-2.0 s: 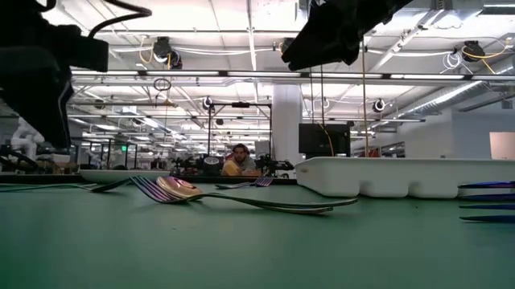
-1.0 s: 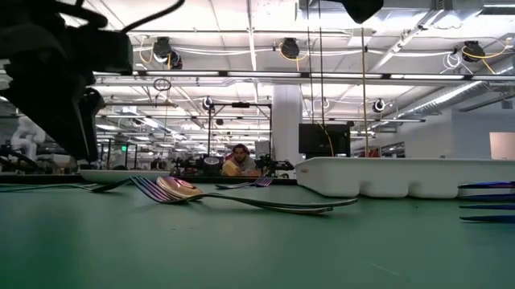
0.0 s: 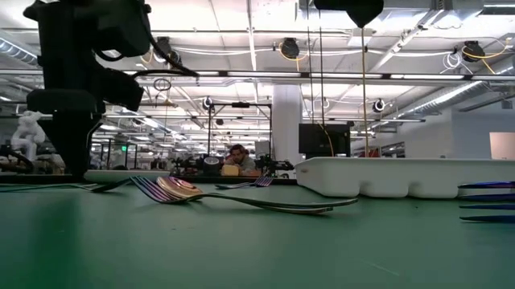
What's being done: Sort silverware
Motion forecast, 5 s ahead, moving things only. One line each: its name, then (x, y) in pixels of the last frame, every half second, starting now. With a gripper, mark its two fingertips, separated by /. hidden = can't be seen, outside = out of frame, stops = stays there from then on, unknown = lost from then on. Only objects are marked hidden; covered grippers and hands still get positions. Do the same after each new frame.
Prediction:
iridescent spoon: (74, 185) (76, 180) (77, 175) (79, 169) (162, 82) (230, 18) (242, 38) (244, 40) (246, 42) (255, 40) (285, 39)
robot's left gripper: (84, 171)/(80, 174) (56, 193)/(51, 199) (53, 196)/(49, 199) (85, 170)/(85, 170) (203, 41)/(203, 39) outside (243, 20)/(244, 18) (245, 21)/(246, 19) (245, 23)/(246, 21) (245, 33)/(248, 26) (216, 25)/(225, 9)
robot's right gripper: outside/(316, 4) outside/(316, 4) outside/(316, 4) outside/(317, 4) (313, 8)/(308, 25) outside (251, 18)/(262, 30) (239, 36)/(251, 46) (244, 42)/(245, 42) (244, 41)/(244, 41) (283, 39)/(283, 39)

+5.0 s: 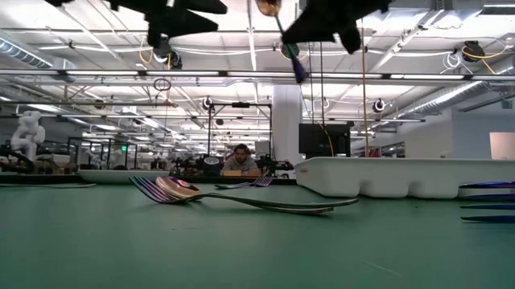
iridescent spoon: (285, 39) (348, 75) (379, 118) (398, 150) (398, 161) hidden hidden hidden hidden hidden hidden
robot's left gripper: (216, 25)/(225, 9) (183, 51)/(189, 46) (185, 49)/(189, 44) (187, 45)/(190, 40) (187, 45)/(190, 39) (187, 43)/(191, 37) (187, 43)/(191, 37) (187, 43)/(191, 37) (189, 42)/(191, 35) (193, 24)/(186, 11) (193, 14)/outside
robot's right gripper: (283, 39)/(283, 39) (347, 76)/(347, 76) (375, 129)/(375, 129) (397, 151)/(397, 151) (398, 165)/(398, 165) (395, 173)/(395, 173) (393, 177)/(395, 177) (386, 166)/(392, 170) (340, 91)/(344, 98) outside/(319, 11) outside

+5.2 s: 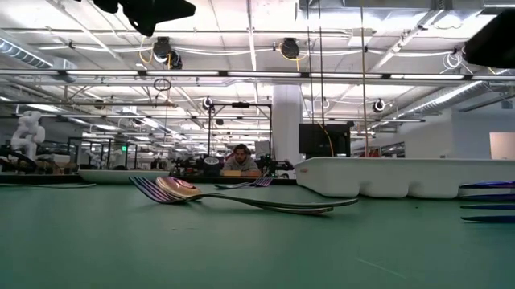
iridescent spoon: hidden hidden hidden hidden (480, 112) (426, 59) (413, 110) (375, 129) (385, 145) hidden hidden
robot's left gripper: (193, 9)/outside (193, 11)/outside (192, 10)/outside (192, 10)/outside (192, 10)/outside (192, 10)/outside (192, 10)/outside (191, 14)/outside (190, 16)/outside (190, 15)/outside (189, 19)/(176, 2)
robot's right gripper: outside outside outside outside outside (430, 71)/(430, 71) (411, 117)/(412, 117) (375, 128)/(375, 128) (392, 160)/(392, 160) (398, 178)/(398, 178) (393, 179)/(396, 179)

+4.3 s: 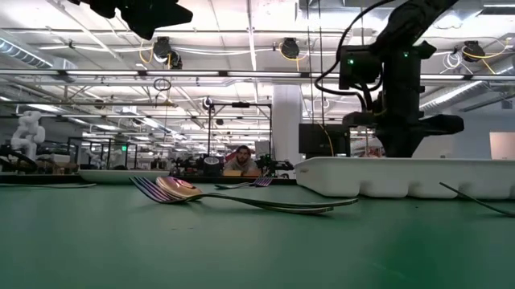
robot's left gripper: (190, 15)/outside (190, 16)/outside (189, 18)/(176, 2) (187, 24)/(174, 9) (169, 30)/(156, 9) (101, 58)/(82, 28) (8, 21)/outside outside outside outside outside
robot's right gripper: (397, 174)/(397, 174) (395, 179)/(395, 179) (390, 178)/(399, 179) (362, 140)/(371, 143) (288, 86)/(294, 93) (271, 46)/(275, 56) (270, 66)/(274, 75) (270, 66)/(274, 75) (270, 66)/(274, 75) (274, 71)/(278, 80) (282, 78)/(285, 86)

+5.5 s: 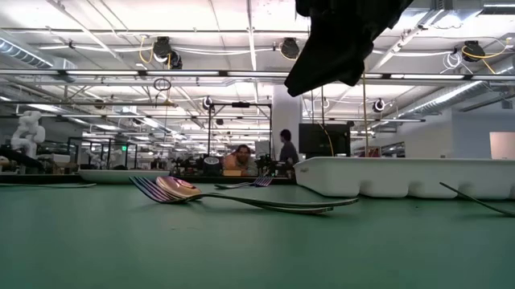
iridescent spoon: hidden hidden hidden hidden hidden (97, 79) (179, 53) (220, 33) (231, 29) (239, 23) (244, 26)
robot's left gripper: outside outside outside outside (44, 77)/(42, 75) outside (205, 2)/(205, 0) outside outside outside outside
robot's right gripper: (287, 86)/(290, 92) (288, 87)/(290, 93) (287, 86)/(290, 92) (287, 87)/(290, 93) (291, 90)/(293, 96) (298, 93)/(300, 98) (273, 61)/(276, 70) outside outside outside outside/(237, 14)

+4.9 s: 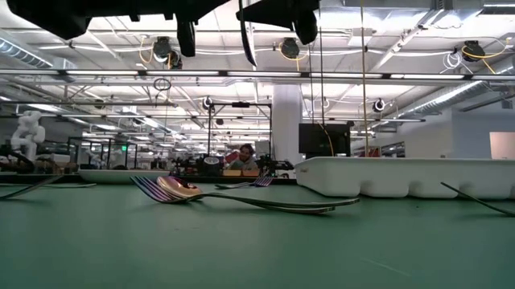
iridescent spoon: (244, 26) (258, 31) (315, 67) (369, 131) (383, 159) hidden hidden hidden hidden hidden hidden
robot's left gripper: outside (243, 5)/outside (221, 56)/(230, 43) (202, 61)/(208, 49) (191, 24)/(194, 7) (190, 17)/outside (190, 17)/outside (173, 18)/(168, 7) (125, 27)/(103, 7) (118, 4)/outside (120, 3)/outside
robot's right gripper: outside/(238, 15) (235, 9)/(236, 10) (305, 52)/(305, 52) (378, 147)/(378, 147) (383, 165)/(383, 165) (391, 185)/(392, 185) (383, 182)/(394, 184) (314, 102)/(323, 110) (231, 36)/(239, 53) (203, 107)/(218, 115) (203, 139)/(219, 143)

